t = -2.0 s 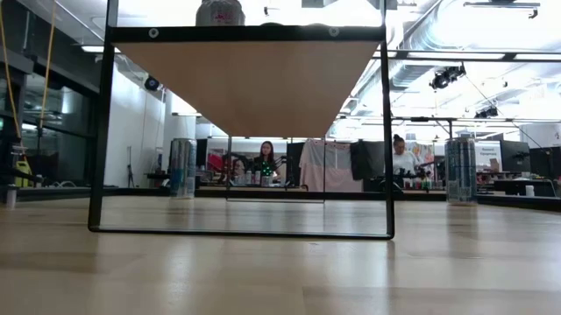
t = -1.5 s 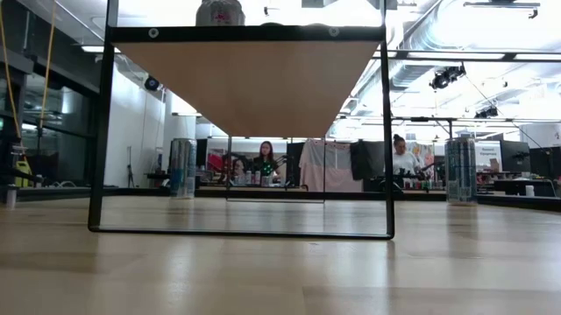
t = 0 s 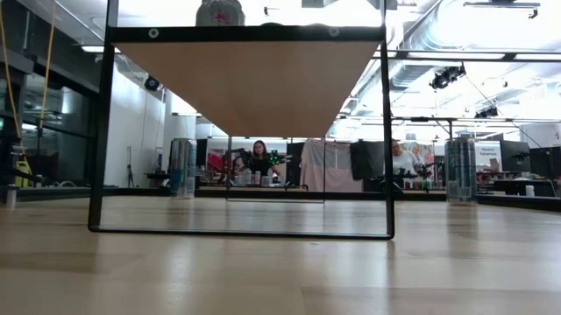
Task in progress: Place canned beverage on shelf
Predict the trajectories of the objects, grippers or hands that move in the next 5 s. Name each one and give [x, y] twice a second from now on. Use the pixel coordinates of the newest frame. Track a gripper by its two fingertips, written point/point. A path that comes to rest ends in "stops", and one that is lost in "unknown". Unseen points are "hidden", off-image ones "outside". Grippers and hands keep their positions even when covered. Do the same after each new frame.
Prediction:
silver Diet Coke can: hidden [501, 5] hidden hidden hidden [338, 1] [300, 4] [287, 8] [290, 11] [282, 12] [277, 15]
right gripper: outside outside outside outside outside outside [279, 0]/[302, 7] [293, 0]/[312, 13] [292, 4]/[307, 20] [276, 11]/[288, 25] [265, 16]/[276, 29]

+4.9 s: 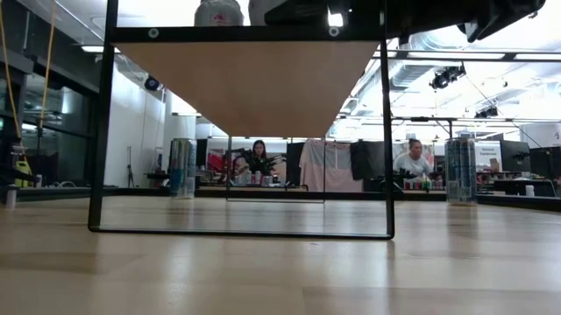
silver Diet Coke can: [218, 31] [218, 31] [218, 31] [218, 31] [218, 31] [218, 31] [219, 31] [224, 31] [229, 31] stops
silver Diet Coke can: [276, 14] [279, 17] [281, 20] [281, 22] [281, 22] [281, 22] [281, 22] [282, 25] [282, 28] stops
left gripper: outside outside outside outside outside outside outside outside outside [171, 41]/[193, 44] [160, 37]/[181, 38]
right gripper: [265, 17]/[276, 29] [264, 16]/[276, 28] [263, 19]/[276, 31] [276, 7]/[288, 22] outside outside [317, 12]/[321, 27] [307, 15]/[314, 28] [297, 18]/[306, 29] [289, 21]/[301, 31] outside

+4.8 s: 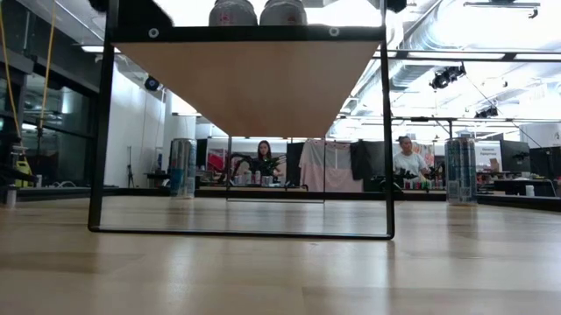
slim blue and silver can: [182, 168] [182, 168] [182, 168] [182, 168] [182, 168] [184, 168] [184, 112] [182, 18] hidden hidden hidden
left gripper: [160, 37]/[181, 38] outside [142, 9]/[190, 4] [164, 47]/[203, 43] [176, 136]/[203, 136] [174, 148]/[200, 148] [171, 98]/[193, 96] [165, 9]/[185, 2] outside outside outside

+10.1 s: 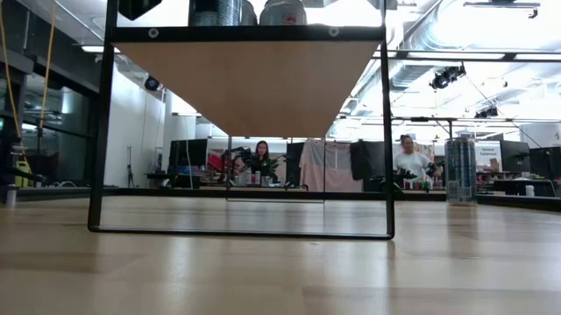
left gripper: [210, 6]/[219, 2] [216, 18]/[228, 14] [217, 15]/[228, 12] outside outside outside outside outside outside outside outside

